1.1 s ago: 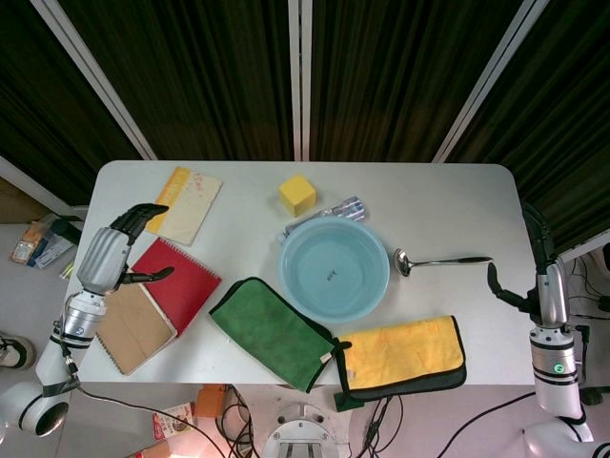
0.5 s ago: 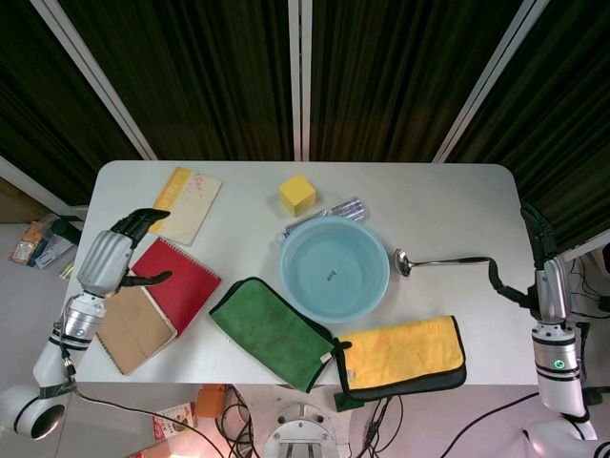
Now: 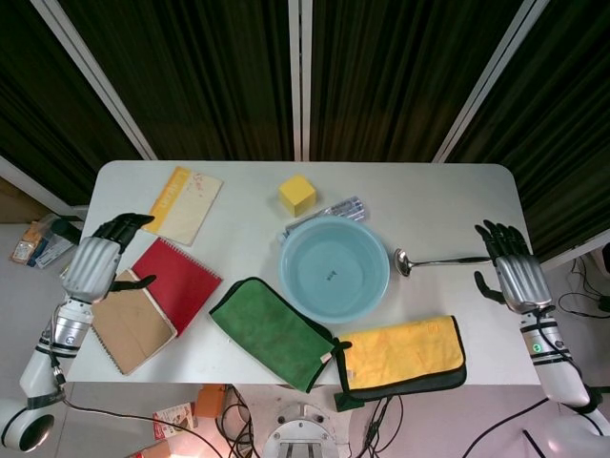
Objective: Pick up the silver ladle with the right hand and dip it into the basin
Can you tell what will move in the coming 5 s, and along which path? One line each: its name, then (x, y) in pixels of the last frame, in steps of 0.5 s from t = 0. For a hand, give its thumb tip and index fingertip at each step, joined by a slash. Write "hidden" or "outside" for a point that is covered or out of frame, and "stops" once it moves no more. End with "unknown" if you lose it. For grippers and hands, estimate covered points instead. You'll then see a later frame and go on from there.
left robot hand: (156, 277)/(154, 218) (150, 282)/(151, 224) (148, 286)/(151, 229) (148, 288)/(152, 231) (148, 288)/(152, 233) (150, 289)/(155, 234) (150, 291)/(156, 235) (150, 290)/(155, 235) (151, 290)/(156, 237) stops
right robot hand: (477, 271)/(476, 225) (462, 276)/(456, 239) (449, 272)/(444, 245) (443, 268)/(439, 248) (442, 270)/(439, 250) (443, 268)/(442, 251) (443, 268)/(442, 252) (442, 266)/(441, 253) (439, 262)/(440, 255) stops

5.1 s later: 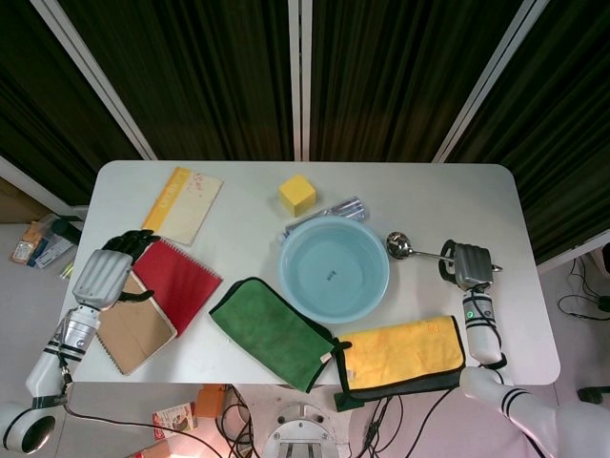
silver ladle: (440, 257) (440, 255) (438, 248) (428, 242) (410, 253) (384, 256) (372, 254) (361, 258) (354, 263) (363, 261) (367, 252)
left robot hand: (153, 291)/(160, 237) (154, 291)/(160, 237) (155, 291)/(161, 238) (155, 291)/(161, 237) (152, 290)/(157, 236) (142, 287)/(144, 233) (136, 287)/(137, 232) (131, 287)/(131, 232) (128, 287)/(128, 232) (131, 288)/(131, 233) (133, 287)/(133, 232)
right robot hand: (441, 260)/(442, 255) (441, 259)/(442, 255) (441, 253)/(442, 248) (431, 248)/(432, 242) (413, 255)/(411, 250) (388, 259)/(385, 252) (376, 256)/(371, 247) (367, 259)/(361, 249) (363, 261)/(357, 251) (375, 260)/(370, 247) (378, 252)/(374, 239)

